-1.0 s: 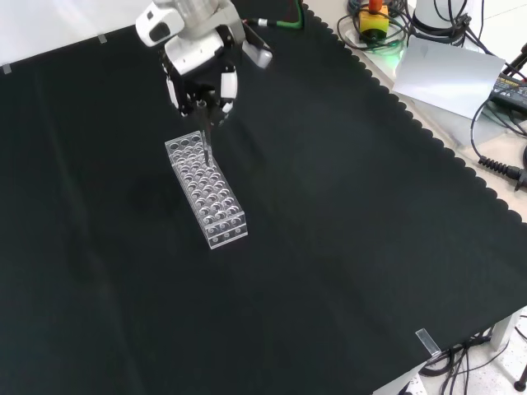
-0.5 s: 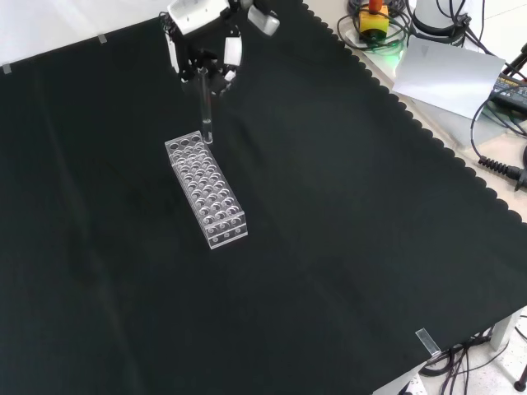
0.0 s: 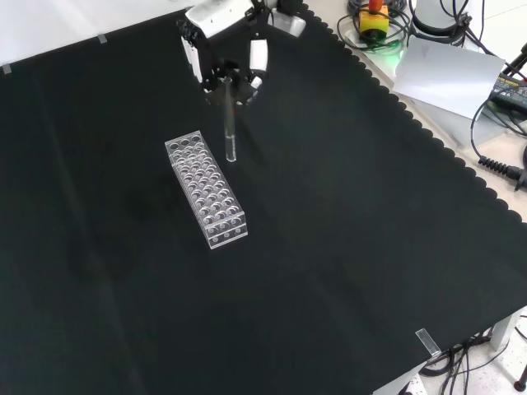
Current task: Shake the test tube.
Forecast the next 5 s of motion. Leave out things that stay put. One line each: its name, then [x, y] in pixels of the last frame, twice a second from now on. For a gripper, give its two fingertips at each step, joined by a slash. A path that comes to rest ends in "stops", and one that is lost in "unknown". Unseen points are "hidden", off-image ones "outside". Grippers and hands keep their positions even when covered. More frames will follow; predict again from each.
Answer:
clear glass test tube: [229, 120] [234, 121] [198, 72] [184, 39] [181, 35] [204, 85] [233, 124] [212, 94] [190, 52] [191, 64] [212, 111]
robot gripper: [222, 103]/[236, 100] [227, 104]/[240, 100] [193, 59]/[205, 56] [178, 27]/[190, 24] [175, 24]/[188, 21] [197, 71]/[209, 68] [226, 109]/[239, 106] [205, 82]/[218, 78] [184, 42]/[196, 39] [185, 53]/[198, 50] [205, 99]/[217, 95]

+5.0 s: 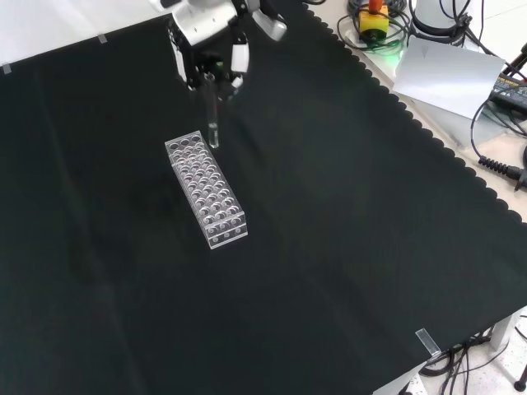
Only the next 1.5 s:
clear glass test tube: [212, 111] [224, 128] [198, 93] [185, 60]
robot gripper: [205, 99]/[217, 95] [217, 114]/[231, 110] [191, 81]/[203, 78] [179, 50]/[191, 47]

